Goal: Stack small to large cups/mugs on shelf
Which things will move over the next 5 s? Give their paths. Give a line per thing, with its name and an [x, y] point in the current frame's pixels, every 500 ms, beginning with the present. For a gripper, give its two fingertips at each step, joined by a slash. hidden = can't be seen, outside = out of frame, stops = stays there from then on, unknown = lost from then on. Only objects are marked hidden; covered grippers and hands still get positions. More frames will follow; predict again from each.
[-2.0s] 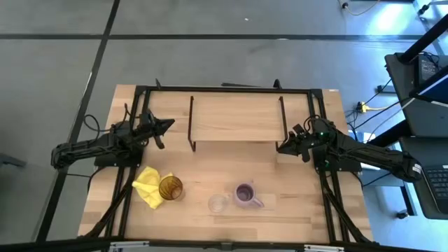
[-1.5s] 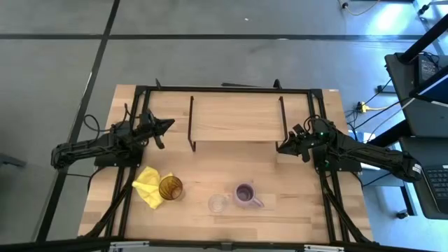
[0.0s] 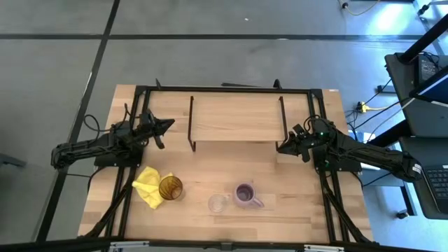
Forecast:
wooden shelf with black metal legs: [237, 120] [236, 118] [236, 116] [236, 116] [236, 116] [236, 116] [236, 116] [236, 116] [236, 116] [237, 114] [238, 111]
robot's right gripper: [278, 151]/[277, 150] [276, 134]/[276, 133] [282, 148]/[280, 147] [271, 144]/[269, 139] [261, 134]/[263, 131] [260, 156]/[262, 153] [230, 159]/[231, 157] [203, 161]/[203, 160] [198, 145]/[198, 145] [201, 136]/[201, 136] [200, 143]/[200, 142]

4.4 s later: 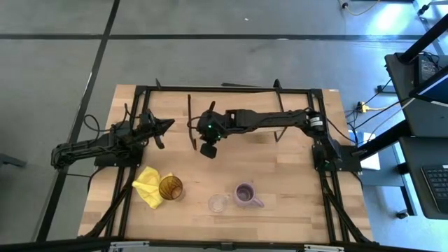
robot's right gripper: [201, 137]/[201, 137] [202, 134]/[202, 134] [201, 151]/[201, 151] [204, 173]/[204, 173] [226, 132]/[226, 130] [252, 155]/[253, 150] [252, 186]/[256, 179] [246, 193]/[253, 187] [251, 192]/[256, 185] [244, 186]/[249, 180] [238, 187]/[242, 179]

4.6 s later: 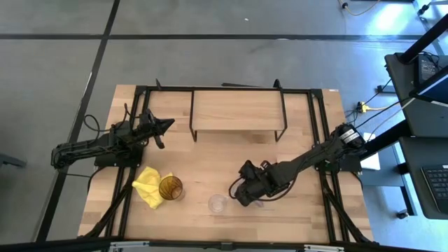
robot's right gripper: [243, 186]/[249, 180] [235, 189]/[239, 180] [222, 201]/[223, 192] [221, 198]/[221, 190] [223, 183]/[224, 174] [246, 182]/[247, 174] [241, 185]/[243, 176] [244, 186]/[245, 177] [246, 192]/[246, 183] [245, 193]/[245, 184] [247, 195]/[247, 190]

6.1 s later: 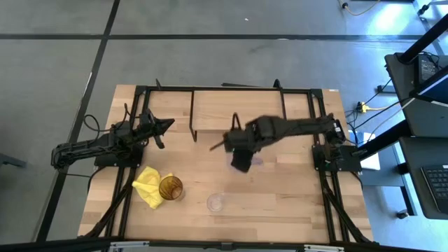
purple mug: [240, 158] [235, 115] [239, 106] [240, 111] stops
robot's right gripper: [242, 149]/[243, 147] [242, 109]/[244, 108] [247, 98]/[249, 98] [251, 110]/[253, 110] [248, 108]/[250, 108] [247, 106]/[249, 106] [247, 105]/[249, 105] [244, 105]/[251, 103] [242, 102]/[250, 101] [244, 102]/[250, 100] [250, 99]/[250, 99]

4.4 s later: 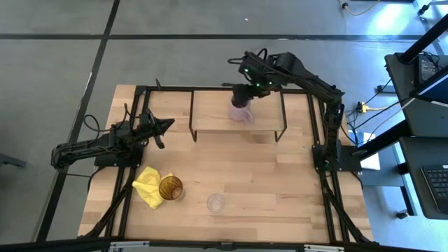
robot's right gripper: [245, 98]/[252, 97] [249, 99]/[250, 99] [258, 114]/[258, 114] [262, 116]/[262, 116] [252, 114]/[252, 114] [246, 118]/[246, 117] [240, 118]/[241, 118] [240, 119]/[241, 119] [233, 140]/[234, 139] [230, 199]/[235, 190] [220, 196]/[229, 188]

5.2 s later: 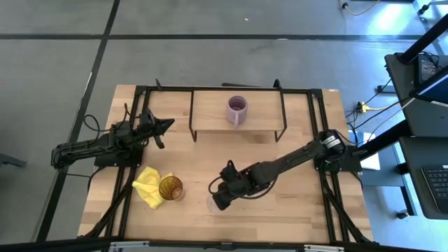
robot's right gripper: [221, 197]/[230, 190] [221, 207]/[230, 200] [220, 206]/[226, 201] [221, 206]/[226, 202] [225, 203]/[225, 203] [224, 194]/[225, 193] [235, 184]/[236, 184] [234, 192]/[234, 191] [229, 191]/[229, 190] [228, 190]/[228, 188] [225, 190]/[225, 185]

